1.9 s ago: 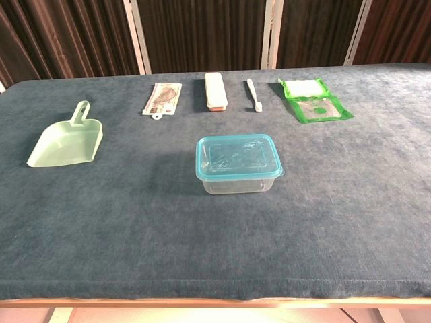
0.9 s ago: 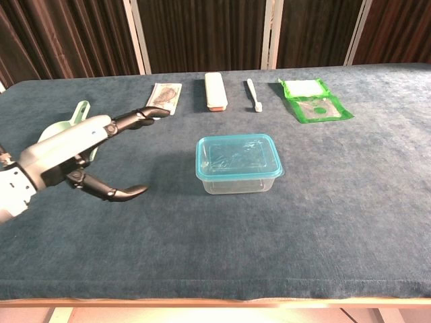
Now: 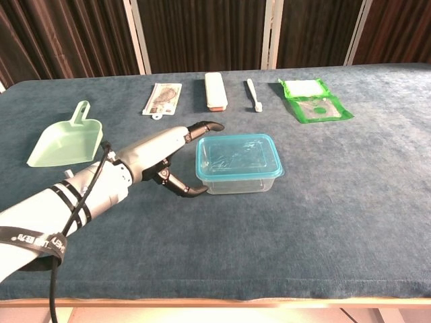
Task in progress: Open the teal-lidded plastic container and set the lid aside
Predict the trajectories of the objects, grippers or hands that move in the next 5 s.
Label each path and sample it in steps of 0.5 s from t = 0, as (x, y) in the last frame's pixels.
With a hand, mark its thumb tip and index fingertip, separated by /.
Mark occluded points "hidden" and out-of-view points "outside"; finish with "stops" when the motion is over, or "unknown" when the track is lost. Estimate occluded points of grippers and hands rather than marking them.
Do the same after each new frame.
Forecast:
teal plastic lid: (239, 157) (240, 155) (242, 154) (253, 168) (260, 177) (260, 180) (259, 181) (258, 182) (255, 182) (256, 182) (254, 178)
clear plastic container: (239, 166) (240, 165) (242, 163) (252, 177) (259, 186) (259, 189) (258, 191) (257, 192) (255, 192) stops
left robot hand: (208, 188)/(224, 128) (224, 184)/(236, 127) (226, 184)/(234, 127) (235, 198)/(246, 150) (241, 208)/(253, 165) (241, 211)/(252, 169) (240, 214)/(251, 171) (238, 215)/(250, 172) (236, 215)/(248, 173) (236, 217)/(248, 175) (235, 219)/(250, 177)
right robot hand: outside outside outside outside outside (349, 207)/(311, 154) (318, 213)/(294, 180) (303, 214)/(286, 188) (296, 211)/(283, 189) (296, 205)/(285, 184) (292, 193)/(281, 171)

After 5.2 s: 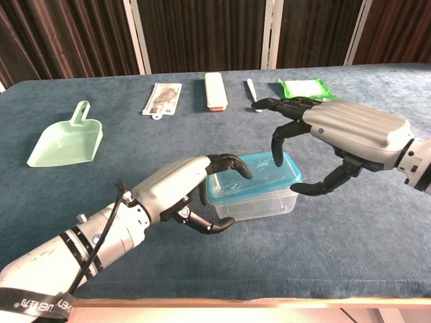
teal plastic lid: (254, 177) (253, 175) (251, 173) (250, 171) (248, 168) (245, 165) (251, 147) (286, 100) (326, 101) (351, 131) (361, 173)
clear plastic container: (254, 188) (253, 186) (252, 184) (251, 181) (250, 178) (249, 177) (257, 185) (260, 185) stops
left robot hand: (234, 220)/(251, 178) (232, 221)/(249, 178) (231, 219)/(248, 178) (231, 217)/(248, 176) (228, 217)/(246, 176) (227, 214)/(244, 174) (216, 187)/(232, 116) (175, 156)/(186, 84) (134, 156)/(146, 90) (103, 167)/(115, 107) (87, 164)/(99, 102)
right robot hand: (290, 187)/(279, 166) (288, 180)/(278, 159) (287, 176)/(280, 158) (285, 169)/(281, 152) (280, 163)/(277, 146) (274, 157)/(270, 151) (277, 139)/(275, 135) (307, 88)/(306, 84) (347, 88)/(344, 84) (375, 119)/(364, 114) (417, 190)/(360, 120)

